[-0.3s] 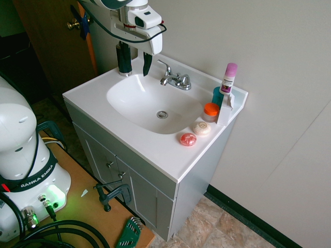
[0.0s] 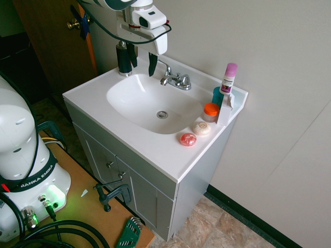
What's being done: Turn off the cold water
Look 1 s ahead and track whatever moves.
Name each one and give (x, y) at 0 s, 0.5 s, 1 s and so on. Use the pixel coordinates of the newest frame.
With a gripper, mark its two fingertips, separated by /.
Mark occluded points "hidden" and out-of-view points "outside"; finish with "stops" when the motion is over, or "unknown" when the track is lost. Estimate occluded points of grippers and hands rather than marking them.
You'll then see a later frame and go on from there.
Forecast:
gripper: (149, 74)/(134, 65) (181, 80)/(168, 73) (193, 83)/(180, 76)

